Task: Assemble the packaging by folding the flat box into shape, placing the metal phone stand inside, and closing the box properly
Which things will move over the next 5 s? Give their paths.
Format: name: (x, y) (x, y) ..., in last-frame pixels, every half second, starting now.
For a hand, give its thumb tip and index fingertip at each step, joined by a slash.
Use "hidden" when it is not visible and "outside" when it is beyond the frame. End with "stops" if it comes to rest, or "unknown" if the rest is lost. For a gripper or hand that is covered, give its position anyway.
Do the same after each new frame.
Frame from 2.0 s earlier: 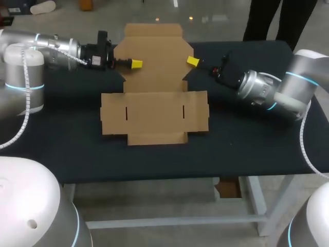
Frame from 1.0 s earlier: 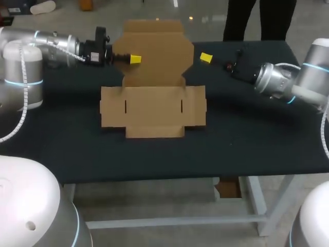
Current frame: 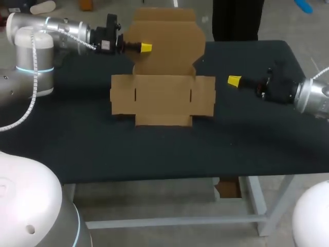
brown cardboard box: (163, 68) (166, 65) (168, 63) (170, 65) (172, 66) (173, 68) (173, 69) (172, 71) (172, 73) (172, 75) (172, 77)
blue and white hockey stick: (303, 5) (306, 4) (309, 3) (311, 2) (314, 2) (316, 2) hidden hidden hidden hidden (300, 20)
robot's left gripper: (147, 46) (150, 42) (151, 41) (151, 38) (153, 43) (156, 48) (155, 50) (155, 51) (155, 56) (155, 60) (154, 63)
robot's right gripper: (233, 80) (240, 87) (240, 87) (243, 97) (247, 114) (241, 128) (226, 132) (211, 132) (204, 132) (201, 133) (198, 134)

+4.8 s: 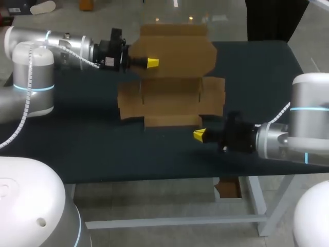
brown cardboard box: (172, 76) (171, 77) (171, 78) (170, 79) (169, 79) (169, 76) (168, 70) (166, 63) (165, 60) stops
blue and white hockey stick: (321, 3) (268, 46) (239, 73) (244, 75) (250, 76) (252, 78) (239, 55) (241, 20) (290, 32) (316, 45) hidden
human hand: outside outside (261, 20)/(251, 19) (279, 22)/(269, 22) (298, 25)/(286, 24) (316, 32)/(306, 30) (311, 28)/(303, 28) outside outside outside outside
robot's left gripper: (154, 62) (154, 66) (153, 67) (153, 67) (151, 69) (151, 68) (149, 68) (148, 65) (147, 61) (147, 57) (145, 51)
robot's right gripper: (199, 134) (197, 134) (197, 134) (196, 133) (194, 132) (194, 131) (190, 130) (189, 129) (195, 127) (197, 128) (198, 128)

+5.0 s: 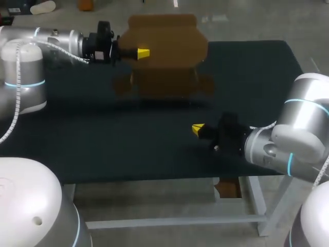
brown cardboard box: (163, 58) (164, 58) (163, 60) (164, 66) (165, 69) (166, 72) (165, 74) (164, 76) (164, 77) stops
robot's left gripper: (145, 51) (144, 45) (144, 44) (145, 48) (147, 51) (148, 55) (147, 60) (145, 64) (145, 66) (144, 69) (144, 69)
robot's right gripper: (198, 128) (202, 127) (208, 129) (211, 131) (209, 133) (204, 134) (192, 134) (187, 134) (184, 133) (178, 133) (178, 133)

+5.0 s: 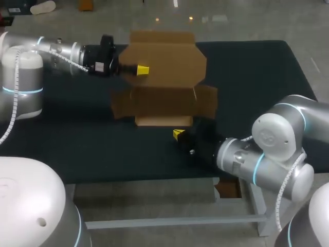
robot's left gripper: (144, 69) (144, 69) (144, 69) (144, 69) (144, 69) (144, 69) (144, 69) (144, 69) (144, 69) (143, 75) (144, 77)
robot's right gripper: (178, 133) (175, 131) (166, 128) (168, 126) (170, 125) (171, 123) (168, 121) stops

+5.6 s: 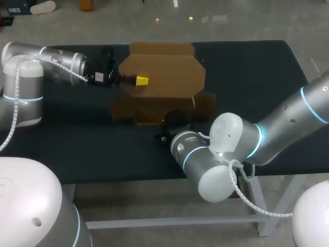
robot's right gripper: (168, 121) (168, 121) (168, 121) (168, 121) (168, 122) (173, 128) (184, 134) (199, 137) (217, 138) (228, 136) (236, 128)

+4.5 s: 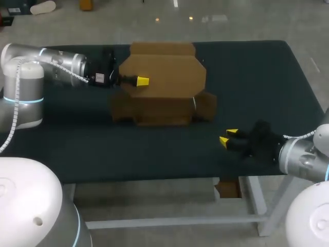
robot's right gripper: (228, 136) (236, 128) (230, 119) (221, 112) (215, 108) (212, 108) (210, 110) (206, 112) (201, 115) (197, 118) (192, 120)

